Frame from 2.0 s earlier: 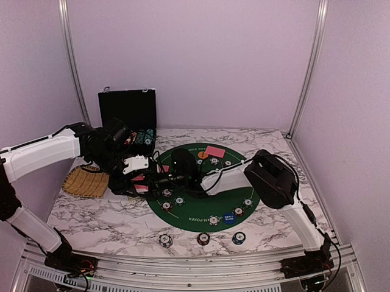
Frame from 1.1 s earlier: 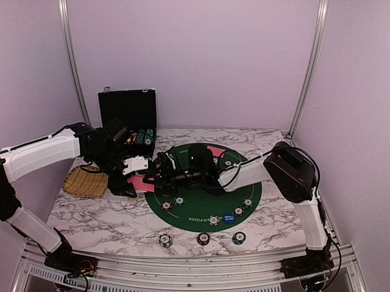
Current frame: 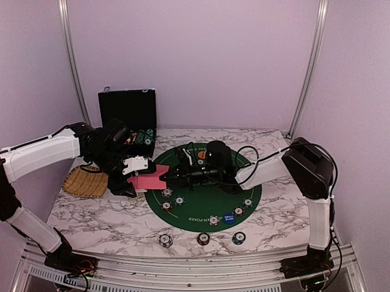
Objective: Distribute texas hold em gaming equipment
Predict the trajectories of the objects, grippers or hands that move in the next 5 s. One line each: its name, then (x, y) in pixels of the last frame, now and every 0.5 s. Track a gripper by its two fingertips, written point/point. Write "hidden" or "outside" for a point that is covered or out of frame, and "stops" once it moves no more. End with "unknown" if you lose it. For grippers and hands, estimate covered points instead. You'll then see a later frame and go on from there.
red-backed playing card: (152, 182) (178, 180) (200, 185) (211, 196) (217, 203) stops
robot's right gripper: (161, 178)/(161, 178) (186, 178)/(186, 178) (213, 189)/(213, 189) (220, 198)/(220, 198) (225, 199)/(227, 199) (221, 188)/(233, 191) (171, 176)/(183, 184) (148, 176)/(157, 188) (140, 174)/(148, 187) (130, 178)/(137, 191) (129, 179)/(135, 192)

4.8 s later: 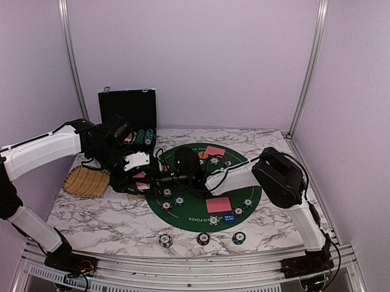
red-backed playing card: (140, 180) (140, 180) (142, 180) (145, 179) (146, 179) (149, 178) (153, 176) (167, 168) (163, 165) stops
robot's right gripper: (128, 178)/(135, 191) (131, 180)/(137, 190) (139, 178)/(144, 187) (143, 177)/(146, 183) (146, 176)/(149, 181) (150, 179)/(151, 181) (159, 173)/(159, 173) (173, 163)/(173, 163) (169, 157)/(169, 157) (166, 161)/(166, 161) (164, 158)/(169, 164)

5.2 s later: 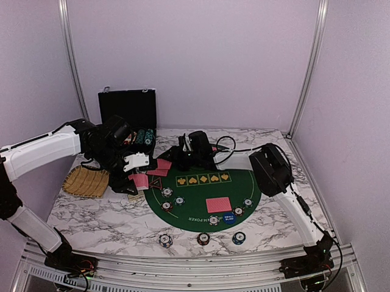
robot's right gripper: (162, 158)/(170, 164) (162, 160)/(174, 167) (164, 163)/(178, 171) (170, 164)/(180, 174) (152, 174)/(159, 186) (143, 177)/(149, 190) (133, 178)/(138, 191) (128, 180)/(133, 191) (137, 178)/(142, 187) (144, 177)/(148, 185) (141, 177)/(146, 185)

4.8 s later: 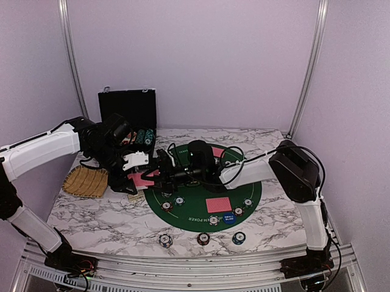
red-backed playing card: (143, 179) (145, 179) (147, 179) (155, 176) (190, 153) (214, 143) (216, 148) (216, 152) stops
robot's right gripper: (142, 177)/(147, 186) (147, 178)/(150, 184) (152, 179)/(153, 181) (162, 172)/(162, 172) (197, 151)/(197, 151) (219, 141)/(219, 141) (220, 147)/(221, 148) (221, 148)/(227, 154) (222, 139)/(234, 147) (181, 159)/(192, 169) (149, 181)/(159, 191)

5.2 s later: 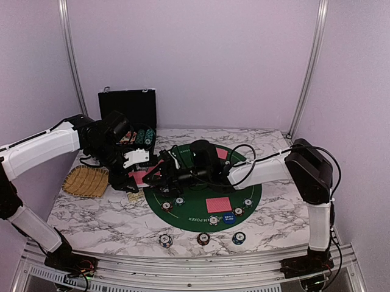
red-backed playing card: (140, 177) (140, 177) (141, 177) (143, 177) (144, 180) (146, 181) (151, 182) (177, 187) (208, 196) (219, 203) (220, 206)
robot's right gripper: (144, 180)/(153, 191) (136, 177)/(144, 189) (128, 176)/(136, 188) (139, 175)/(145, 185) (147, 175)/(150, 182) (152, 177)/(153, 180) (159, 172)/(159, 172) (182, 177)/(182, 177) (220, 186)/(221, 186) (226, 195)/(229, 197) (223, 176)/(241, 183)

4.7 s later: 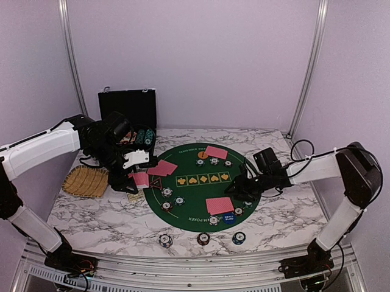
red-backed playing card: (140, 178) (140, 178) (140, 178) (141, 176) (141, 176) (141, 176) (141, 176) (142, 177) (145, 177) (147, 177) (151, 177)
robot's right gripper: (225, 192)/(234, 197) (219, 162)/(237, 170) (194, 168)/(207, 179) (160, 168)/(170, 181) (143, 170)/(153, 184) (134, 173)/(144, 187) (129, 176)/(137, 190) (134, 176)/(141, 189) (142, 174)/(146, 183) (148, 174)/(150, 178) (153, 175)/(154, 179)

